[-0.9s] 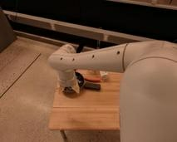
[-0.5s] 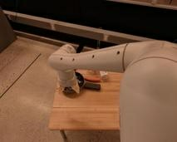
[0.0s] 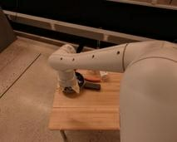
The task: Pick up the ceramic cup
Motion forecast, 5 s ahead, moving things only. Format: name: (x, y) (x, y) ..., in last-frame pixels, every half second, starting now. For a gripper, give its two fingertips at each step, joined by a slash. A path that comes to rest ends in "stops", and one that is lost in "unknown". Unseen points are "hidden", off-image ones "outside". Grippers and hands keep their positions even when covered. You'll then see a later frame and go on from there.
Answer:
robot's right gripper: (61, 93)/(79, 91) (61, 93)/(79, 91) (61, 93)/(79, 91) (64, 88)/(81, 87) (64, 81)/(80, 81) (64, 79)/(80, 80) (76, 67)/(91, 68) (78, 65)/(92, 66) (82, 62)/(96, 62) (84, 59)/(97, 58) (86, 57)/(99, 57)

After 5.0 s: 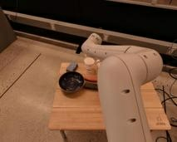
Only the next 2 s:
robot's right gripper: (86, 57)/(99, 57) (78, 61)/(91, 59) (78, 66)/(90, 64) (86, 64)/(90, 63) (85, 57)/(86, 57)

